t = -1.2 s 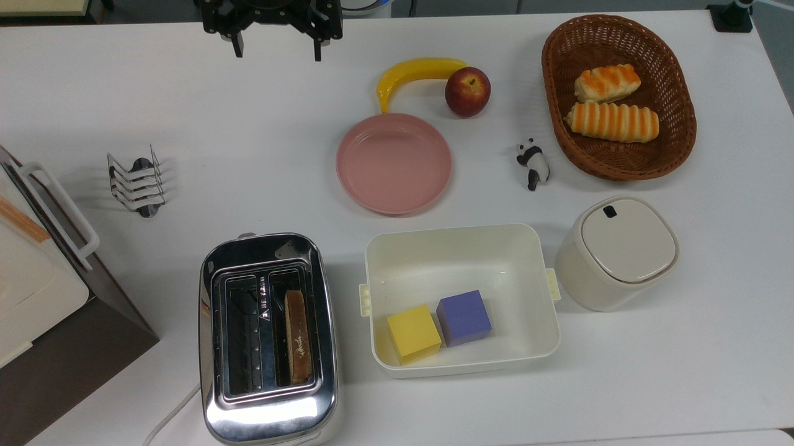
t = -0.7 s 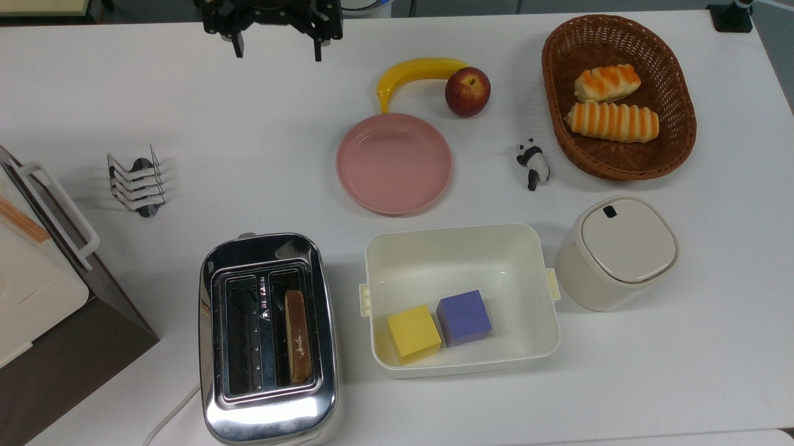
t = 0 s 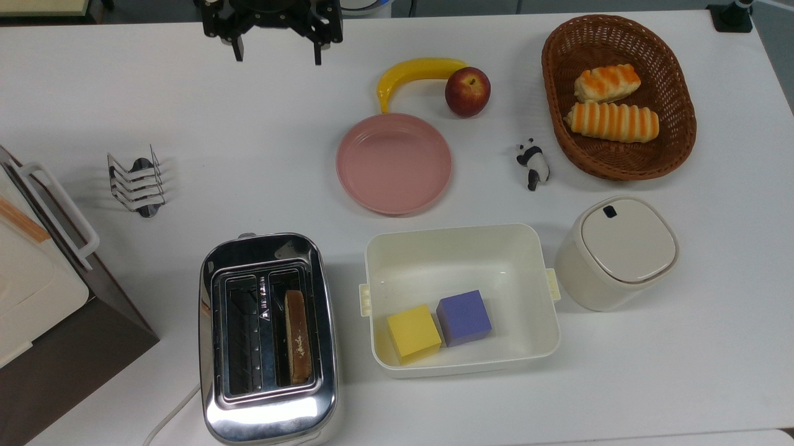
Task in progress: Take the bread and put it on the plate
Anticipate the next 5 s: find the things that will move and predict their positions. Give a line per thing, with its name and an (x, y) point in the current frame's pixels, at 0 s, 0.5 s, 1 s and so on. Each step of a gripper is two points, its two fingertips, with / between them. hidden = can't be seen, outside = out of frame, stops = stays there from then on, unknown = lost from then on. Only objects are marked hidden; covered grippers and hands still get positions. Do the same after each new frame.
slice of bread: (299, 334) (299, 334) (299, 334) (299, 334) (299, 334) (295, 334) (274, 330) (267, 296) (313, 208) (371, 128) (404, 108)
gripper: (244, 58)/(315, 61) (246, 102)/(319, 104) (238, 170)/(315, 172) (242, 248)/(318, 249) (269, 298)/(321, 297) (287, 307)/(296, 307) (270, 297)/(280, 297) (257, 246)/(266, 247) (311, 168)/(319, 168) (361, 91)/(368, 89) (399, 83)/(404, 80)

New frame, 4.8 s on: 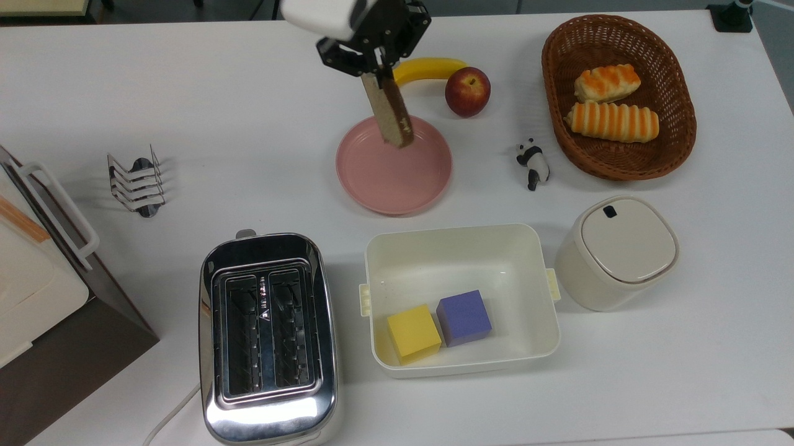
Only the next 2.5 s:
slice of bread: (388, 108) (419, 112) (409, 167) (385, 160) stops
gripper: (381, 83)/(387, 81) (416, 91)/(421, 88) (382, 125)/(413, 105) (313, 149)/(368, 127) (279, 125)/(345, 119) (277, 62)/(348, 70)

